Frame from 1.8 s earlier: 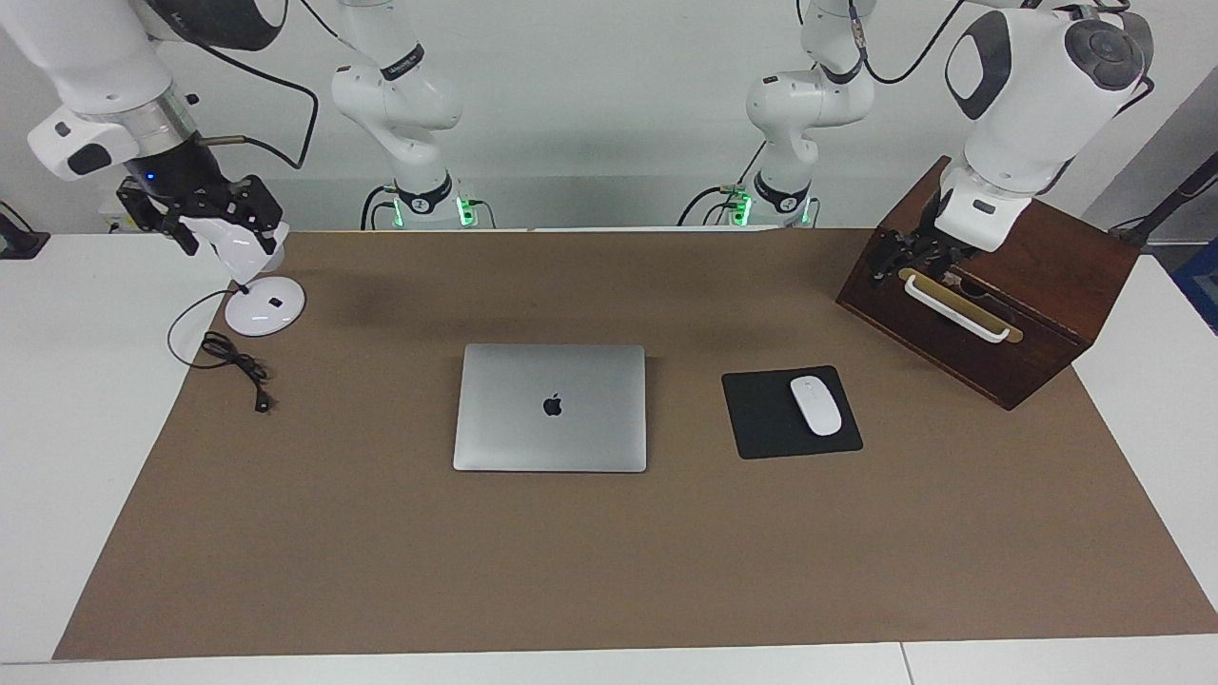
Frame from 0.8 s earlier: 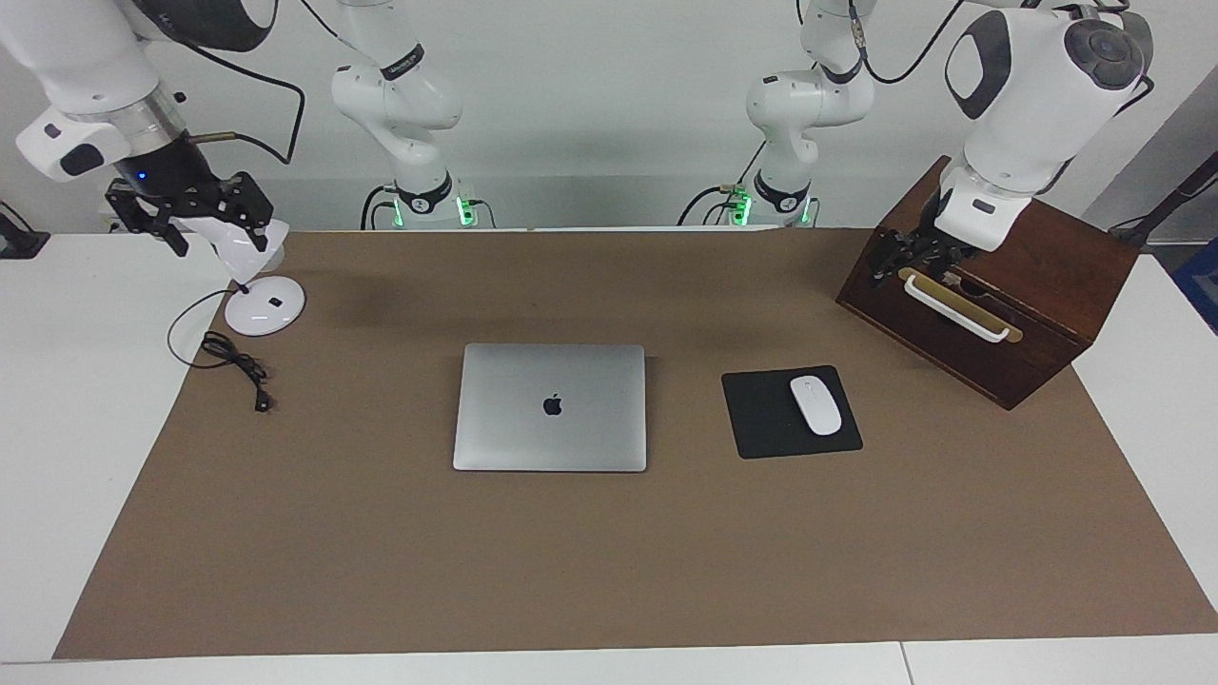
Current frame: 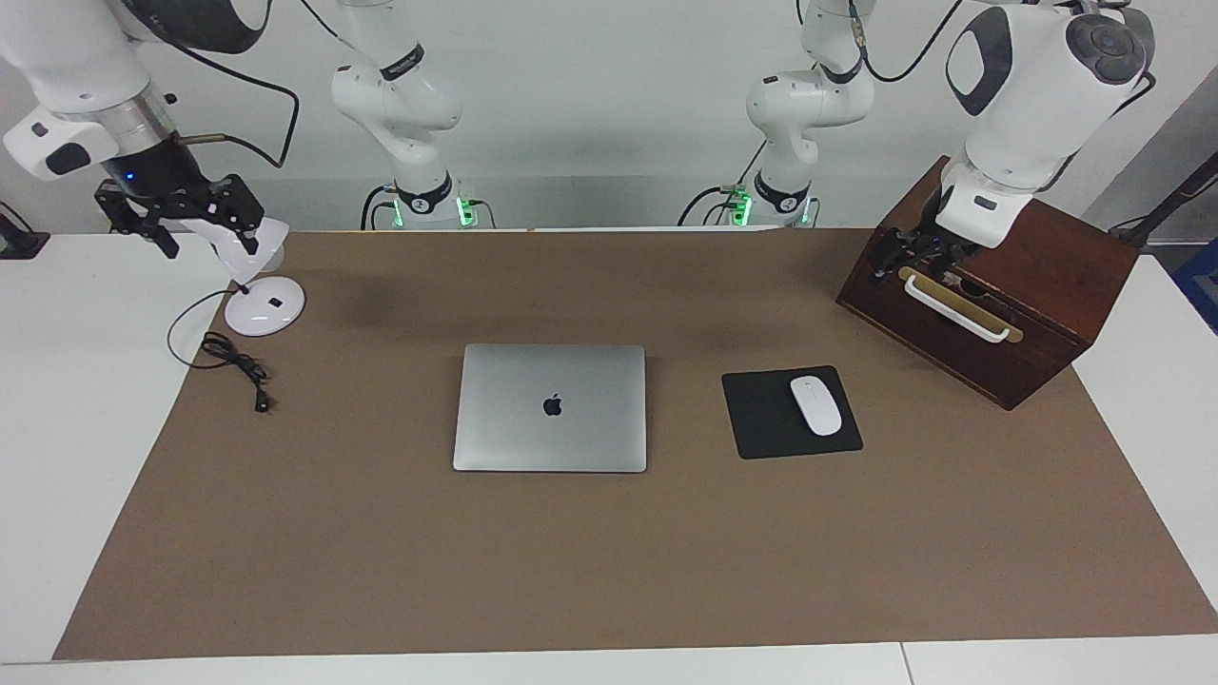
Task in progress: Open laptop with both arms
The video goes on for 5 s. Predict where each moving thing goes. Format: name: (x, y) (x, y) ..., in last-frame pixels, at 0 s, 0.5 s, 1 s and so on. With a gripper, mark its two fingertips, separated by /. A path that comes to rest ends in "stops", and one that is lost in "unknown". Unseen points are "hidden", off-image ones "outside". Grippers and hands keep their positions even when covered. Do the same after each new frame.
robot's left gripper: (877, 282)/(932, 272) (872, 281)/(927, 271) (872, 280)/(921, 272) (865, 279)/(866, 279) (802, 284)/(802, 284) (764, 298)/(764, 298) (742, 325)/(742, 325) (705, 344)/(705, 344) (685, 357)/(684, 356) (653, 350)/(652, 350) (644, 356)/(644, 356)
robot's right gripper: (176, 253)/(251, 250) (172, 257)/(246, 256) (194, 285)/(264, 285) (308, 335)/(364, 334) (385, 330)/(427, 338) (430, 334)/(460, 345) (487, 337)/(509, 352) (526, 328)/(544, 344) (549, 336)/(566, 355) stops

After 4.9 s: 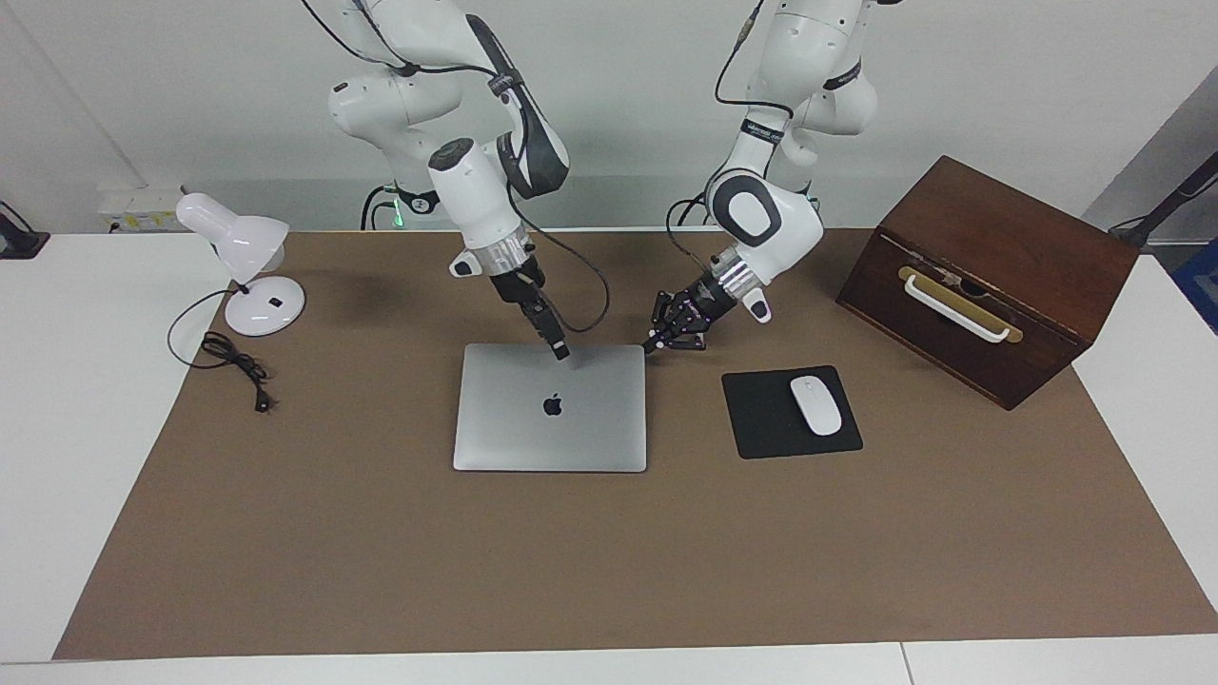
robot's left gripper: (645, 354)/(644, 354) (637, 358)/(636, 358) (630, 364)/(630, 364) (629, 369)/(629, 369) stops
robot's right gripper: (546, 336)/(563, 357) (545, 337)/(560, 360) (544, 342)/(559, 365) (545, 342)/(559, 366) (542, 348)/(556, 371) (541, 351)/(556, 373) (547, 361)/(561, 381) (543, 374)/(553, 391) (536, 386)/(544, 401) (526, 399)/(530, 414) (509, 413)/(509, 430)

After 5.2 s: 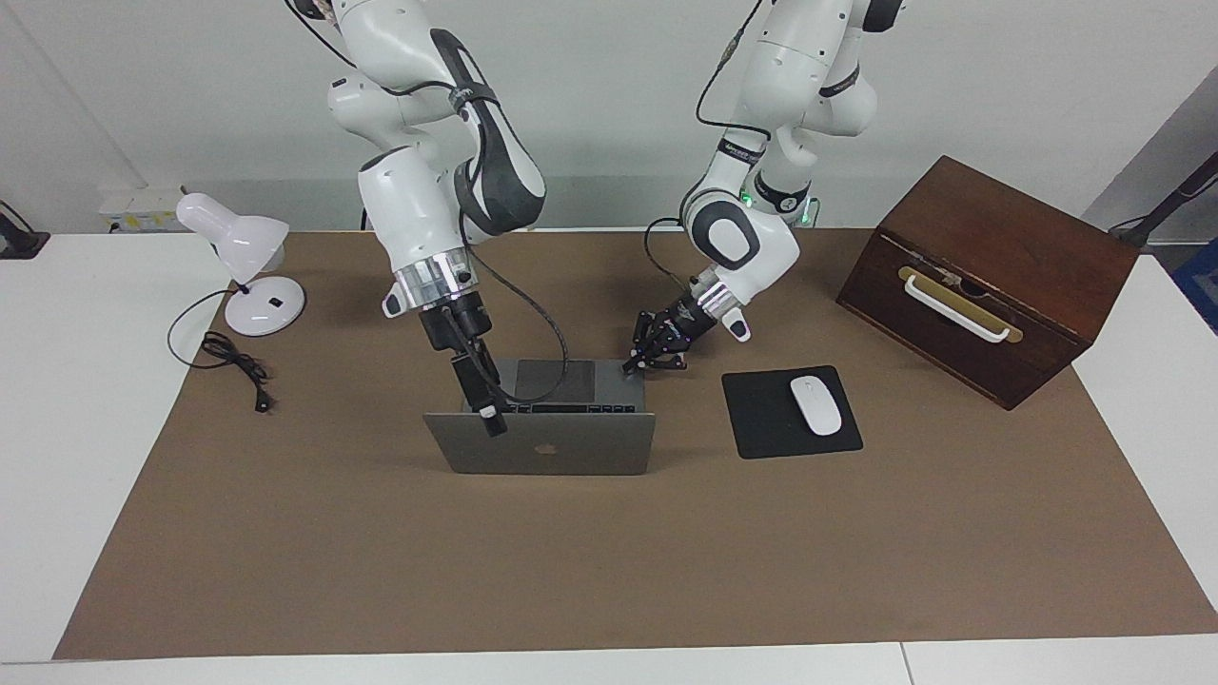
robot's left gripper: (627, 374)/(627, 374) (627, 374)/(627, 374) (627, 374)/(627, 374) (628, 377)/(628, 377) (641, 394)/(641, 393) (673, 412)/(672, 412) (718, 431)/(718, 431) (758, 440)/(758, 440) (804, 423)/(804, 423) (843, 406)/(864, 390) (842, 367)/(881, 342)
robot's right gripper: (501, 417)/(498, 434) (493, 426)/(488, 443) (496, 415)/(496, 433) (432, 365)/(444, 377) (363, 340)/(405, 348) (313, 293)/(373, 298) (272, 259)/(341, 264) (234, 244)/(309, 250) (245, 233)/(317, 236) (246, 234)/(314, 239) (228, 244)/(302, 245)

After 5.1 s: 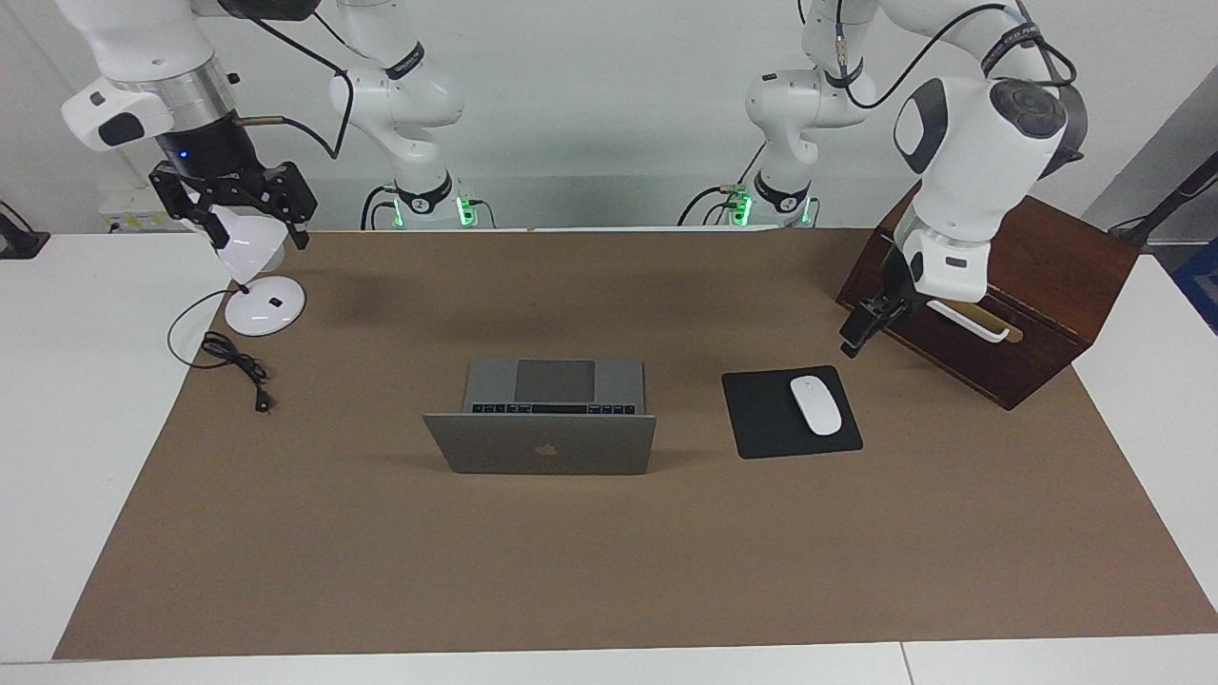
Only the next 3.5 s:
robot's left gripper: (851, 354)/(890, 329) (874, 298)/(920, 276) (868, 290)/(915, 270) (870, 287)/(920, 270) (874, 275)/(927, 261) (883, 280)/(936, 267) stops

